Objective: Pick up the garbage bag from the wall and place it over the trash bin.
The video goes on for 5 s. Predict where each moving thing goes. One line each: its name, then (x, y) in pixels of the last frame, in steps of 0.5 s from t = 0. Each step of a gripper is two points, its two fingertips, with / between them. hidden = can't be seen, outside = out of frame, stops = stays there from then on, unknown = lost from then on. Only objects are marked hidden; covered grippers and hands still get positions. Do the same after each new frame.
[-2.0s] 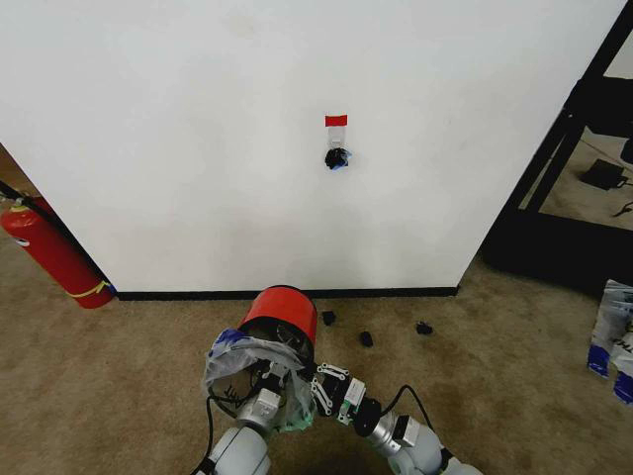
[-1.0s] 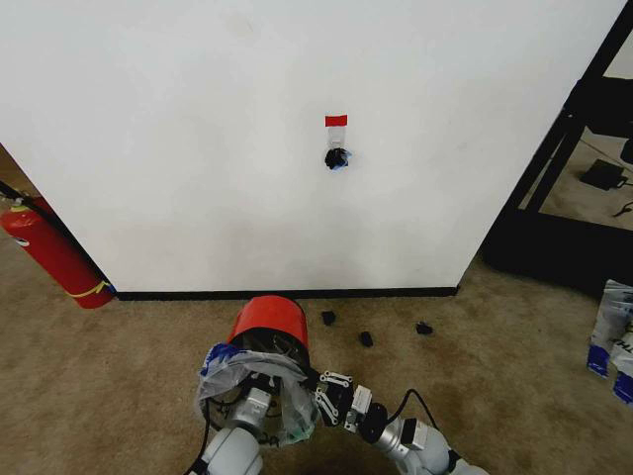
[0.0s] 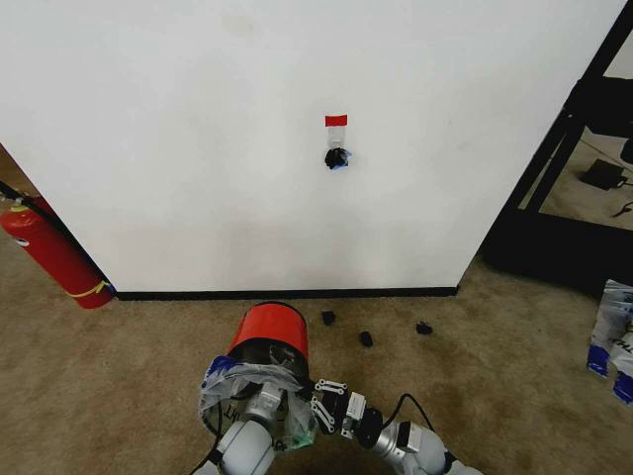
red and black trash bin: (265, 356) (283, 350) (302, 344) (322, 335) (323, 325) (311, 326) (339, 326) (350, 314) (344, 311) stops
translucent printed garbage bag: (257, 400) (279, 381) (300, 363) (323, 345) (319, 335) (302, 335) (332, 326) (344, 306) (342, 300) stops
robot's left gripper: (288, 333)/(288, 333) (285, 336)/(285, 336) (291, 325)/(291, 325) (265, 302)/(276, 308) (211, 282)/(246, 297) (203, 292)/(244, 306) (207, 297)/(248, 311) (212, 297)/(252, 311) (213, 298)/(253, 312) (262, 280)/(296, 295) (317, 277)/(344, 295)
robot's right gripper: (291, 381)/(291, 381) (303, 356)/(303, 356) (328, 322)/(328, 322) (365, 306)/(365, 306) (367, 293)/(367, 293) (336, 289)/(336, 289) (348, 312)/(348, 312) (366, 320)/(360, 316) (414, 328)/(387, 316) (377, 302)/(340, 324) (387, 308)/(352, 343)

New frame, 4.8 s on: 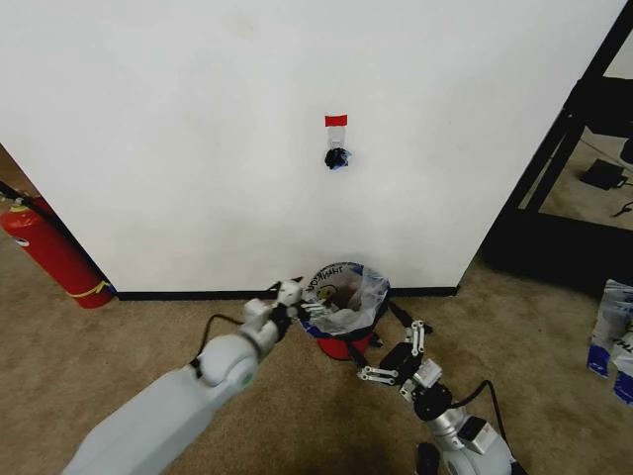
red and black trash bin: (345, 311) (345, 311) (345, 311) (346, 311) (339, 313) (308, 314) (294, 318) (297, 319) (302, 322) stops
translucent printed garbage bag: (343, 301) (342, 301) (342, 301) (343, 303) (336, 308) (305, 315) (291, 320) (294, 321) (300, 325) stops
robot's left gripper: (304, 279)/(334, 294) (310, 265)/(336, 282) (307, 266)/(332, 281) (311, 284)/(330, 296) (311, 296)/(316, 299) (275, 294)/(275, 294) (261, 297)/(261, 297) (265, 296)/(265, 296) stops
robot's right gripper: (386, 303)/(350, 337) (382, 313)/(347, 348) (376, 316)/(342, 351) (379, 320)/(343, 354) (378, 318)/(342, 350) (403, 303)/(370, 313) (383, 304)/(376, 302) (366, 316)/(365, 316) (366, 312)/(366, 313) (367, 313)/(367, 313) (374, 326)/(374, 326)

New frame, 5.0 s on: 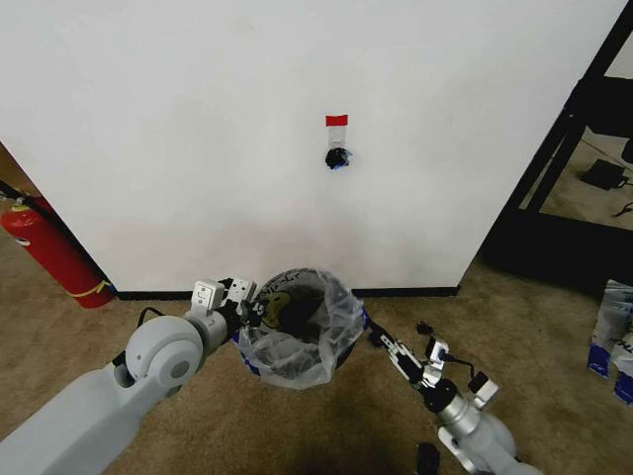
red and black trash bin: (299, 325) (310, 328) (311, 321) (305, 307) (299, 294) (308, 295) (317, 300) (318, 303) (325, 307) (328, 309) (308, 311)
translucent printed garbage bag: (300, 329) (312, 331) (313, 323) (307, 309) (301, 296) (310, 298) (318, 302) (320, 304) (327, 308) (329, 310) (309, 312)
robot's left gripper: (266, 299)/(267, 300) (276, 304)/(276, 304) (282, 297)/(282, 297) (276, 293)/(276, 293) (254, 277)/(255, 277) (267, 280)/(267, 280) (275, 282)/(275, 282) (275, 284)/(276, 284) (278, 287)/(278, 287) (285, 290)/(285, 290) (261, 286)/(261, 286)
robot's right gripper: (374, 326)/(374, 326) (384, 323)/(384, 323) (374, 337)/(374, 337) (385, 315)/(384, 316) (361, 348)/(356, 359) (335, 353)/(326, 369) (317, 356)/(311, 365) (316, 356)/(315, 357) (321, 361)/(320, 361) (330, 359)/(330, 359) (349, 377)/(347, 389)

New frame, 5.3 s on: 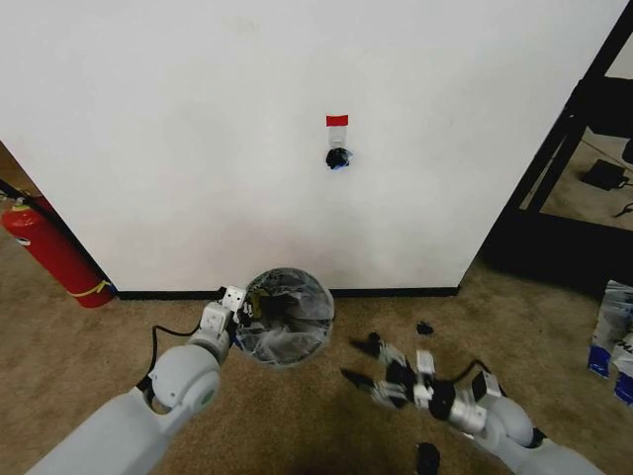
red and black trash bin: (285, 317) (285, 315) (294, 316) (303, 317) (312, 318) (319, 318) (320, 313) (320, 307) (328, 308) (325, 313) (308, 314)
translucent printed garbage bag: (285, 318) (288, 320) (297, 322) (307, 325) (316, 328) (323, 331) (325, 329) (327, 327) (331, 331) (331, 332) (315, 330)
robot's left gripper: (247, 292)/(247, 292) (252, 289)/(252, 289) (264, 291)/(264, 291) (272, 287)/(273, 287) (279, 286)/(279, 286) (289, 288)/(289, 289) (293, 289)/(293, 290) (299, 285)/(299, 285) (309, 287)/(309, 288) (307, 293)/(307, 294) (284, 289)/(284, 289)
robot's right gripper: (354, 343)/(348, 370) (333, 328)/(310, 354) (314, 341)/(306, 352) (308, 346)/(307, 346) (309, 340)/(308, 340) (298, 328)/(298, 328) (295, 324)/(294, 325) (297, 318)/(297, 318) (288, 307)/(288, 307) (289, 295)/(289, 295) (289, 307)/(289, 307)

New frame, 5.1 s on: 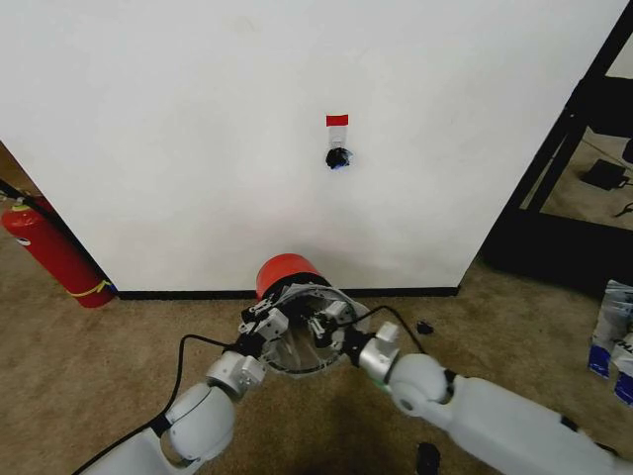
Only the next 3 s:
red and black trash bin: (304, 315) (303, 351) (319, 352) (323, 352) (321, 352) (318, 351) (315, 350)
translucent printed garbage bag: (311, 330) (302, 352) (318, 354) (323, 353) (321, 352) (319, 350) (316, 348)
robot's left gripper: (283, 289)/(283, 289) (266, 299)/(266, 299) (273, 327)/(273, 327) (285, 334)/(288, 334) (246, 321)/(269, 324) (172, 275)/(226, 278) (166, 276)/(221, 275)
robot's right gripper: (292, 306)/(292, 306) (305, 311)/(304, 317) (388, 196)/(362, 213) (419, 224)/(378, 243) (417, 228)/(375, 248) (464, 295)/(415, 306) (464, 311)/(416, 316)

